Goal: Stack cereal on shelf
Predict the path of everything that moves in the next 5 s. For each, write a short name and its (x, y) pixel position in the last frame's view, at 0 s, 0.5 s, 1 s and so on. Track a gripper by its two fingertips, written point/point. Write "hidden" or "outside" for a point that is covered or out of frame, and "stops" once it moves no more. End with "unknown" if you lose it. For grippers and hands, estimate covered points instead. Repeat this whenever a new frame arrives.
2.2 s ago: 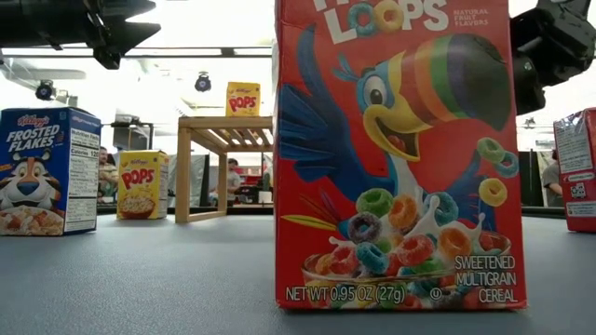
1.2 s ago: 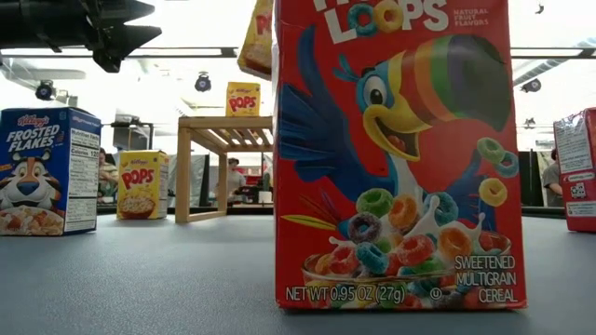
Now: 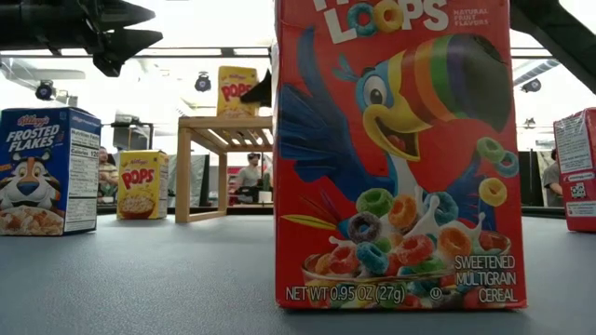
yellow Corn Pops box: (143, 184) (143, 184) (143, 184) (143, 184) (143, 184) (143, 184) (143, 184) (143, 184) (142, 184) (141, 184) (146, 166)
robot's left gripper: (162, 36)/(157, 19) (162, 36)/(157, 19) (163, 44)/(158, 28) (163, 47)/(158, 31) (168, 73)/(169, 60) (156, 73)/(164, 69) (151, 92)/(162, 94) (152, 125)/(158, 124) (143, 149)/(146, 149) (139, 165)/(139, 166) (141, 156)/(141, 156)
robot's right gripper: (243, 99)/(245, 102) (244, 100)/(248, 106) (257, 102)/(263, 107) (294, 91)/(297, 98) (347, 48)/(346, 60) (374, 40)/(368, 52) (372, 33)/(367, 45) (369, 48)/(363, 58) (368, 51)/(363, 60) stops

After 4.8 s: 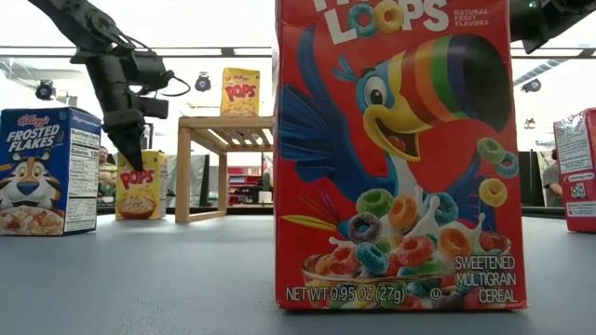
yellow Corn Pops box: (141, 184) (154, 139) (168, 93) (189, 70) (222, 82) (234, 84) stops
robot's left gripper: (138, 169)/(138, 169) (150, 128)/(151, 126) (164, 69)/(164, 62) (195, 36)/(193, 27) (224, 61)/(222, 55) (235, 66)/(232, 60) (230, 59)/(227, 50) (195, 20)/(192, 10) (172, 18)/outside (169, 3)/outside (177, 15)/outside
robot's right gripper: (369, 54)/(363, 62) (370, 56)/(364, 64) (370, 59)/(364, 67) (370, 56)/(364, 64) (372, 64)/(366, 71) (373, 68)/(367, 75) (373, 70)/(367, 77) (372, 75)/(368, 80) (372, 76)/(368, 82) (371, 72)/(367, 78) (375, 47)/(366, 62)

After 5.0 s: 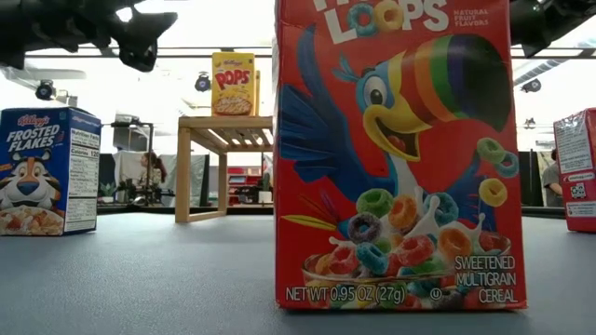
robot's left gripper: (177, 15)/outside (192, 43)/(176, 23) (193, 34)/(177, 13) (193, 31)/(176, 12) (194, 29)/(177, 9) (194, 29)/(177, 11) (193, 31)/(177, 13) (193, 34)/(177, 16) (193, 38)/(176, 19) (203, 51)/(189, 33) (200, 35)/(185, 15)
robot's right gripper: (375, 47)/(366, 62) (389, 13)/(368, 34) (411, 28)/(395, 44) (442, 88)/(453, 92) (453, 115)/(473, 115) (452, 145)/(485, 146) (452, 153)/(489, 152) (454, 170)/(491, 167) (460, 173)/(487, 170) (457, 156)/(483, 155) (451, 99)/(475, 99)

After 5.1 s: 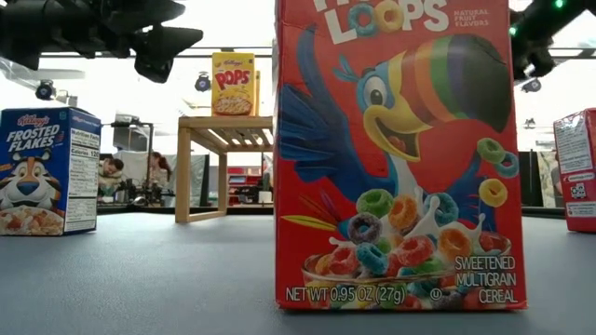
robot's right gripper: (446, 88)/(470, 89) (397, 51)/(420, 58) (343, 63)/(367, 67) (303, 78)/(328, 78) (293, 95)/(319, 94) (293, 96)/(319, 96) (293, 97)/(319, 96) (292, 98)/(320, 97) stops

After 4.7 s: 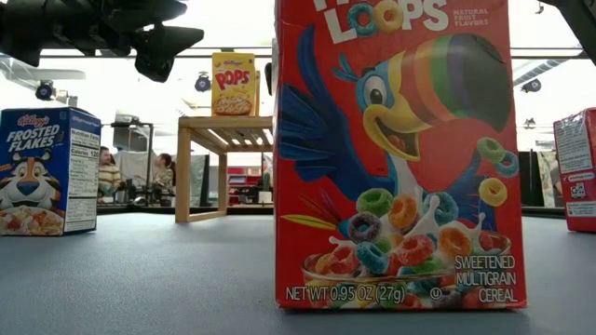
robot's right gripper: (288, 99)/(319, 98) (288, 99)/(319, 98) (291, 98)/(316, 97) (302, 83)/(327, 84) (301, 95)/(326, 97) (300, 97)/(325, 99) (301, 98)/(325, 100) (301, 97)/(325, 98) (300, 97)/(327, 99) (299, 99)/(329, 100) (304, 89)/(333, 87)

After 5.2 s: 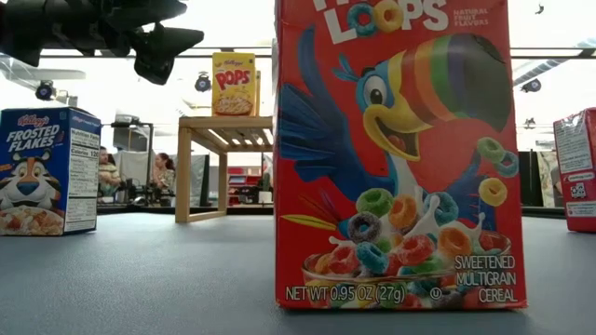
robot's left gripper: (201, 34)/(186, 13) outside outside (290, 54)/(299, 46) (294, 81)/(309, 74) (296, 85)/(309, 77) (295, 75)/(308, 67) (291, 79)/(306, 72) (292, 93)/(307, 89) (296, 90)/(301, 88) (293, 87)/(295, 85)
robot's right gripper: (307, 81)/(336, 80) (344, 44)/(367, 54) (388, 26)/(391, 53) (396, 25)/(393, 58) (399, 39)/(395, 70) stops

